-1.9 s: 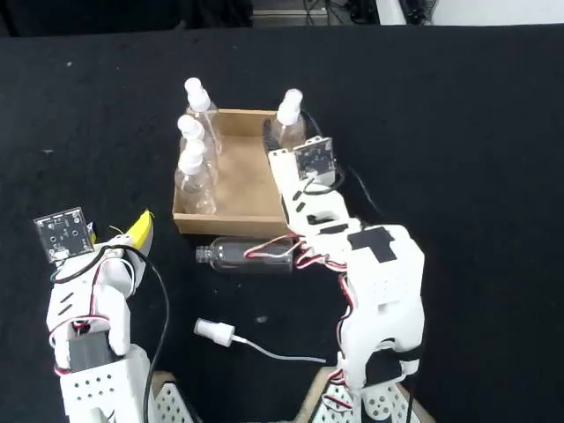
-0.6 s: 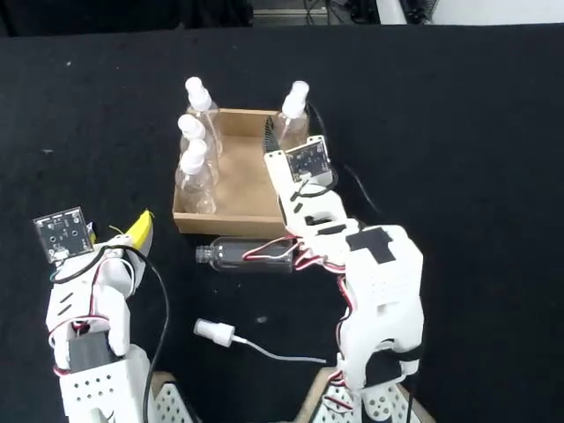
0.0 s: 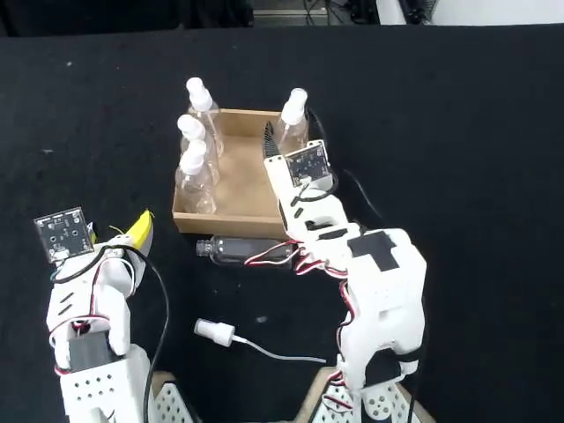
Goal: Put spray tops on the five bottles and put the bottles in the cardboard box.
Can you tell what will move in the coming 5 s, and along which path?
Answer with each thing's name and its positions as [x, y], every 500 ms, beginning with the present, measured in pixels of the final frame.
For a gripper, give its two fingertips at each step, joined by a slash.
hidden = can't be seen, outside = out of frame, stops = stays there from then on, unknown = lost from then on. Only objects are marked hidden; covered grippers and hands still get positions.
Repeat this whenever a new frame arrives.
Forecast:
right gripper: [269, 122]/[307, 108] [268, 122]/[305, 108] [269, 123]/[314, 108] [270, 123]/[321, 107] [268, 125]/[320, 107] [266, 127]/[318, 108] [264, 127]/[316, 108] [268, 129]/[322, 109] [272, 135]/[328, 114] [278, 136]/[338, 117] [320, 165]/[383, 155]

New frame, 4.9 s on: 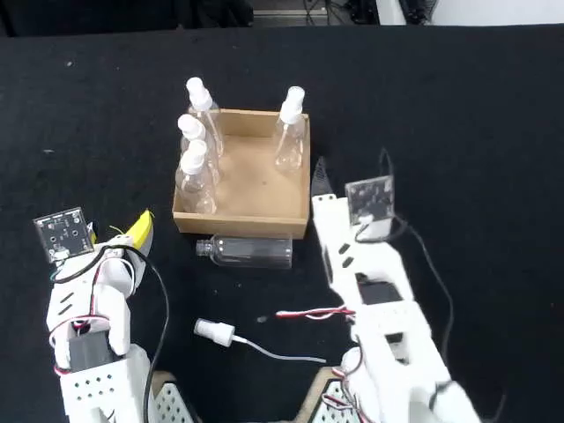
left gripper: [93, 223]/[148, 210] [93, 223]/[148, 210] [70, 224]/[125, 204] [48, 228]/[100, 201] [43, 229]/[95, 200] stops
right gripper: [322, 157]/[384, 149] [315, 200]/[377, 180] [249, 256]/[292, 216] [227, 278]/[247, 231] [222, 282]/[232, 234] [226, 280]/[233, 232] [233, 274]/[240, 232] [239, 277]/[245, 241] [248, 293]/[253, 259] [234, 279]/[247, 246] [229, 273]/[246, 241]

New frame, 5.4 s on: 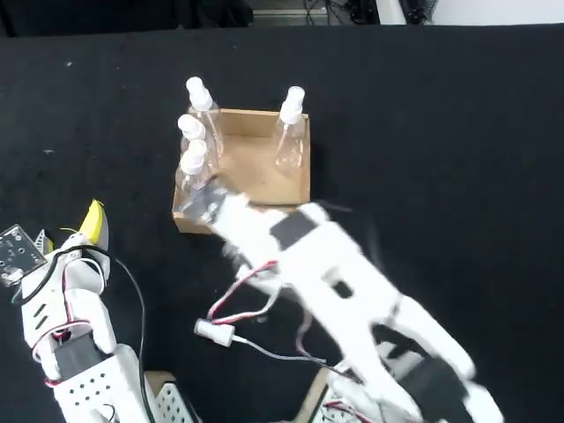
clear plastic bottle: [262, 270] [370, 240] [395, 247] [397, 252] stops
white spray top with tube: [236, 339] [236, 339] [236, 339] [236, 339] [236, 339] [235, 338] [220, 329] [175, 304] [167, 299] [157, 302] [146, 305]
left gripper: [43, 229]/[95, 200] [48, 238]/[103, 211] [97, 253]/[150, 243] [166, 290]/[213, 302] [200, 317]/[241, 341] [201, 322]/[236, 347] [194, 312]/[217, 328] [152, 277]/[171, 279] [142, 278]/[183, 277] [135, 278]/[174, 274] [127, 275]/[157, 267]
right gripper: [244, 280]/[267, 249] [351, 234]/[388, 222] [377, 238]/[416, 236] [379, 244]/[417, 246] stops

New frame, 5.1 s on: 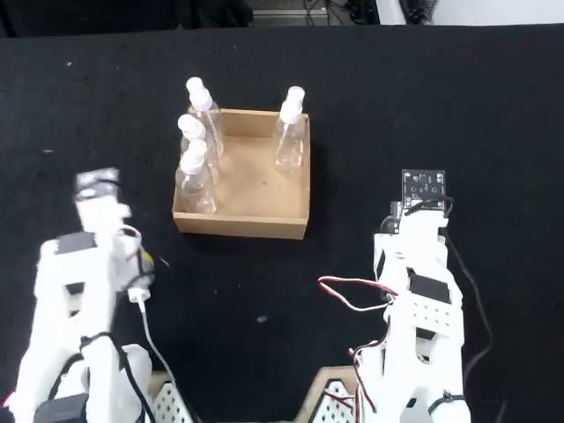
clear plastic bottle: [398, 251] [398, 251] [398, 251] [398, 251] [398, 251] [387, 226] [357, 210] [303, 214] [292, 215] stops
white spray top with tube: [144, 306] [140, 307] [137, 308] [108, 298] [34, 272] [17, 234] [53, 185] [145, 125] [212, 104] [260, 135] [284, 166]
left gripper: [126, 275]/[153, 266] [123, 277]/[151, 270] [120, 280]/[149, 273] [90, 271]/[112, 264] [15, 243]/[25, 229] outside outside [115, 95]/[188, 93] [173, 80]/[238, 83] [240, 104]/[288, 115] [271, 133]/[322, 158]
right gripper: [380, 243]/[418, 245] [380, 243]/[418, 245] [380, 243]/[418, 245] [380, 243]/[418, 245] [380, 243]/[418, 245] [365, 216]/[410, 213] [330, 199]/[376, 186] [269, 206]/[309, 180] [256, 208]/[295, 179] stops

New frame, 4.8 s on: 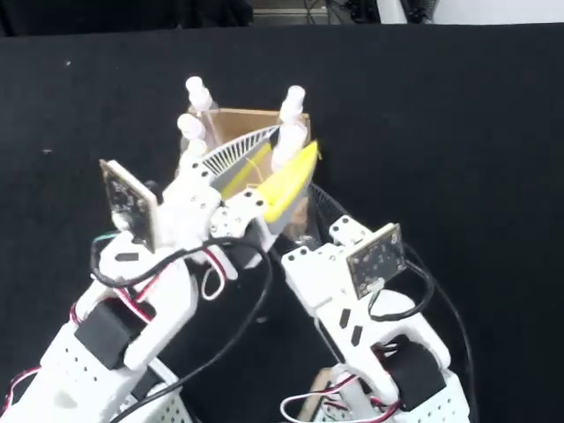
clear plastic bottle: [293, 219] [293, 219] [343, 195] [328, 185] [354, 179] [411, 164] [453, 166] [472, 188] [475, 205] [475, 213] [468, 221]
white spray top with tube: [287, 160] [279, 175] [346, 142] [341, 141] [374, 137] [440, 116] [487, 120] [507, 151] [507, 172] [507, 183] [502, 196]
left gripper: [279, 126]/[316, 142] [258, 145]/[331, 183] [120, 135]/[196, 136] [94, 182]/[156, 165] [91, 190]/[150, 172] [65, 202]/[105, 185] [49, 207]/[77, 191] stops
right gripper: [260, 211]/[298, 179] [260, 211]/[298, 179] [316, 167]/[369, 155] [305, 160]/[356, 152] [333, 150]/[389, 146] [393, 127]/[452, 128] [441, 129]/[496, 136] [467, 157]/[513, 167] [470, 174]/[514, 187] [472, 182]/[513, 196] [469, 190]/[512, 207]

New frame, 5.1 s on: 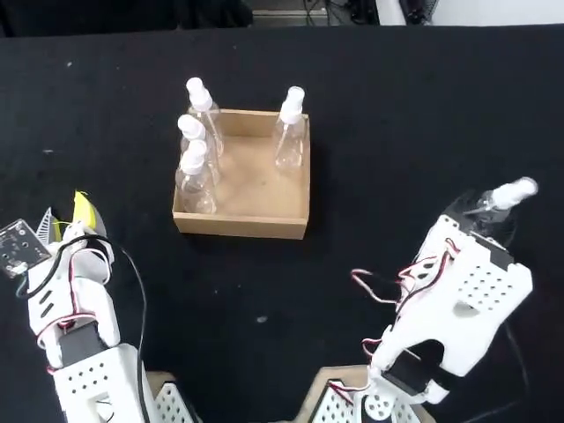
clear plastic bottle: [466, 222] [468, 223] [468, 222] [463, 219] [429, 208] [389, 194] [348, 181] [311, 183] [292, 180] [288, 183] [285, 188]
white spray top with tube: [501, 199] [505, 200] [503, 199] [494, 196] [455, 183] [407, 168] [360, 152] [326, 151] [307, 146] [298, 150] [290, 160]
right gripper: [469, 192]/[512, 209] [472, 191]/[517, 209] [480, 183]/[528, 206] [472, 182]/[513, 199] [431, 171]/[473, 181] [381, 157]/[427, 161] [331, 144]/[382, 141] [294, 150]/[339, 144] [274, 150]/[315, 144] [270, 157]/[307, 150] [266, 167]/[302, 158]

